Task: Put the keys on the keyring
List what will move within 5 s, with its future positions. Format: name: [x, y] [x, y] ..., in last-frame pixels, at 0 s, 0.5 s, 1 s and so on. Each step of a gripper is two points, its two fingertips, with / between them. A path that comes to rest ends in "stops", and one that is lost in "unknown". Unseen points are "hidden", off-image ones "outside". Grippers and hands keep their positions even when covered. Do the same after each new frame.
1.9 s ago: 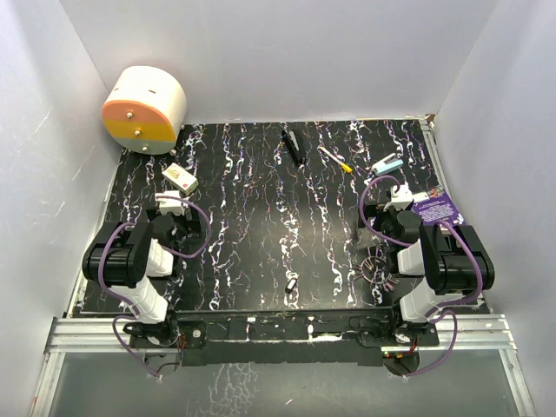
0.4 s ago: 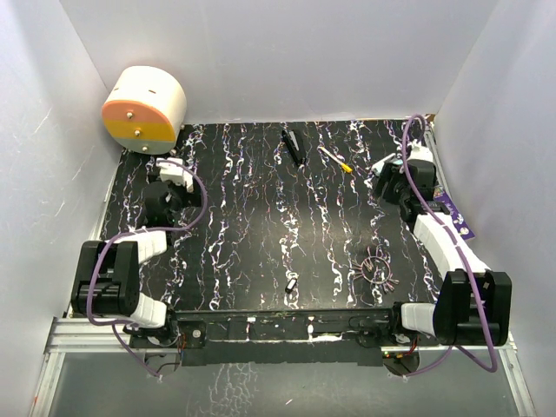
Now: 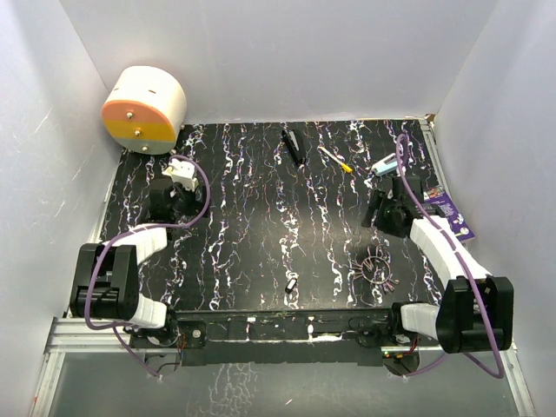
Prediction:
large metal keyring with clips: [374, 270] [374, 270] [374, 270] [374, 270] [352, 260] [257, 226] [233, 235] [281, 211] [294, 201] [291, 201] [289, 206]
robot's left gripper: [184, 193]/[211, 200] [186, 195]/[212, 202] [186, 195]/[212, 202] [184, 195]/[210, 201] [174, 194]/[202, 199] [111, 171]/[145, 170] [111, 164]/[146, 167] [121, 164]/[155, 168] [129, 171]/[161, 175] [137, 174]/[168, 179] [139, 176]/[169, 181]
robot's right gripper: [363, 223]/[384, 230] [364, 240]/[376, 243] [361, 246]/[373, 248] [362, 247]/[374, 250] [353, 244]/[355, 244] [248, 203]/[250, 202] [239, 228]/[240, 227] [287, 196]/[293, 193] [287, 182]/[303, 177] [277, 199]/[292, 194] [269, 208]/[282, 203]

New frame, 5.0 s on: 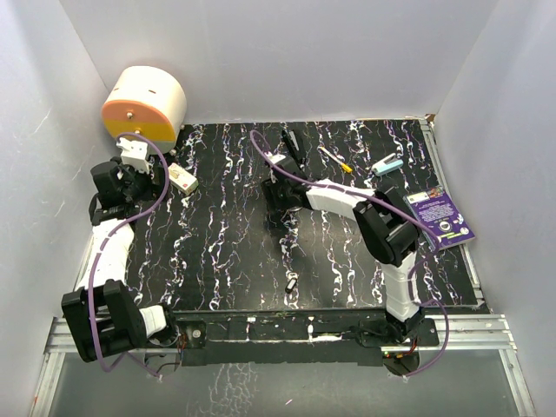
large metal keyring with clips: [289, 207] [308, 231] [336, 224] [347, 219] stops
robot's left gripper: [139, 176]/[169, 181] [141, 177]/[171, 182] [226, 201]/[238, 224] [255, 227]/[262, 251] [248, 229]/[259, 252] [254, 228]/[264, 249] [269, 229]/[278, 250] [256, 212]/[272, 231] [225, 192]/[247, 206] [223, 193]/[245, 207] [219, 194]/[241, 209]
robot's right gripper: [269, 209]/[282, 204] [299, 237]/[313, 232] [346, 200]/[363, 197] [343, 196]/[357, 195] [340, 206]/[354, 206] [337, 209]/[351, 209] [332, 219]/[343, 219] [298, 257]/[308, 256] [287, 275]/[296, 273] [291, 274]/[295, 273] [292, 267]/[294, 267]

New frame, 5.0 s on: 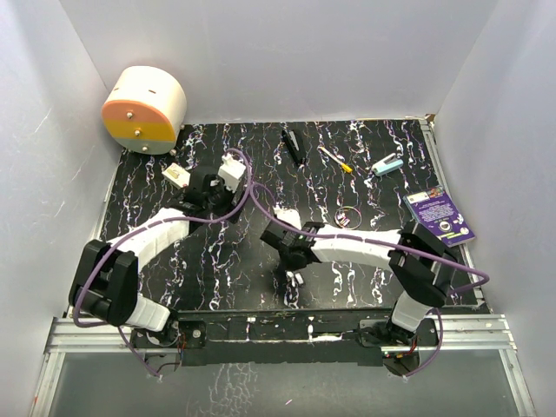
key with black and white tag: [297, 278] [268, 241] stops
robot's left gripper: [219, 194]/[241, 209] [219, 195]/[238, 210] [239, 202]/[254, 214] [245, 222]/[262, 229] [259, 225]/[271, 231] [261, 227]/[270, 231] [264, 228]/[270, 231] [266, 227]/[272, 230] [267, 228]/[271, 230] stops
robot's right gripper: [290, 266]/[292, 265] [272, 223]/[278, 223] [294, 206]/[300, 206] [325, 218]/[330, 219] [331, 219]/[336, 219] [334, 222]/[339, 222] [335, 225]/[340, 226] [346, 226]/[352, 228] [346, 218]/[350, 219] [344, 222]/[347, 223] [347, 224]/[351, 225]

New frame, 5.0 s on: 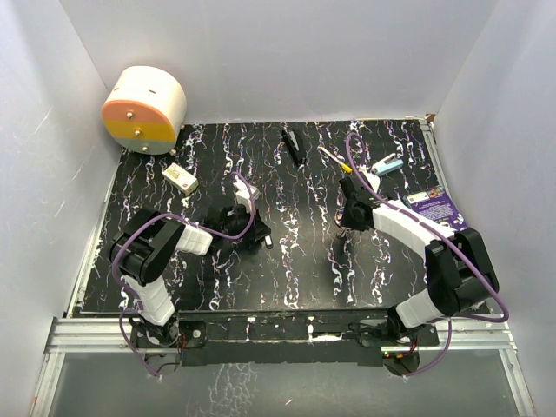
large metal keyring with clips: [347, 219] [347, 219] [347, 219] [343, 219] [329, 220] [325, 222] [324, 224] [321, 225] [321, 223] [321, 219] [326, 221]
robot's left gripper: [270, 230]/[271, 231] [270, 230]/[271, 231] [270, 230]/[271, 231] [270, 230]/[271, 231] [270, 230]/[271, 230] [268, 229]/[268, 229] [264, 226]/[265, 227] [261, 225]/[262, 225] stops
robot's right gripper: [347, 225]/[351, 226] [346, 228]/[350, 229] [345, 228]/[348, 229] [342, 226]/[345, 227] [320, 229]/[325, 231] [315, 213]/[321, 213] [315, 227]/[323, 212] [314, 237]/[318, 219] [318, 237]/[323, 220] [321, 223]/[323, 219] [323, 219]/[325, 218]

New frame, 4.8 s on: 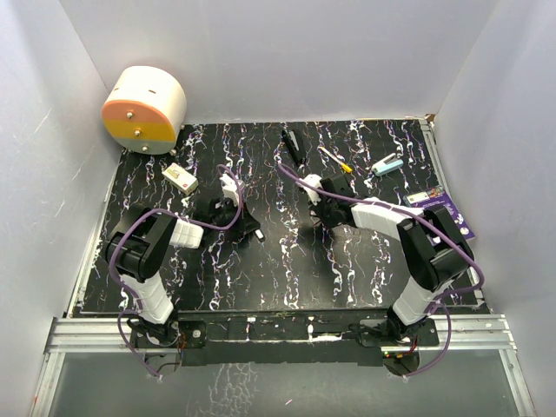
large metal keyring with clips: [322, 217] [333, 227] [335, 239] stops
robot's right gripper: [324, 221]/[325, 220] [322, 222]/[324, 222] [316, 235]/[324, 236] [315, 222]/[320, 221] [313, 226]/[320, 224] [310, 226]/[317, 224] [311, 219]/[318, 216] [312, 227]/[318, 224] stops

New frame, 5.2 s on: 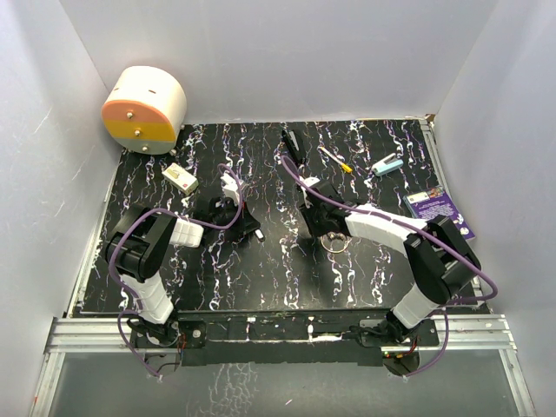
large metal keyring with clips: [334, 240] [334, 240] [334, 240] [333, 241] [334, 244] [328, 247] [323, 246] [325, 248] [324, 249] [330, 255] [305, 228]
key with black and white tag: [259, 235] [259, 235] [259, 235] [259, 235] [259, 235] [259, 235] [259, 235] [259, 235] [259, 235] [257, 220] [267, 198]
robot's left gripper: [259, 224]/[260, 224] [259, 224]/[260, 224] [259, 224]/[260, 224] [259, 223]/[259, 224] [259, 224]/[259, 224] [259, 223]/[259, 224] [259, 223]/[259, 224] [259, 223]/[259, 224] [259, 223]/[259, 224] [259, 217]/[260, 217] [267, 185]/[268, 185]
robot's right gripper: [311, 231]/[316, 228] [314, 232]/[320, 229] [315, 233]/[320, 230] [314, 233]/[317, 231] [317, 235]/[321, 233] [314, 233]/[316, 232] [310, 232]/[315, 231] [311, 233]/[316, 233] [315, 235]/[317, 235] [319, 239]/[321, 239] [308, 209]/[309, 208]

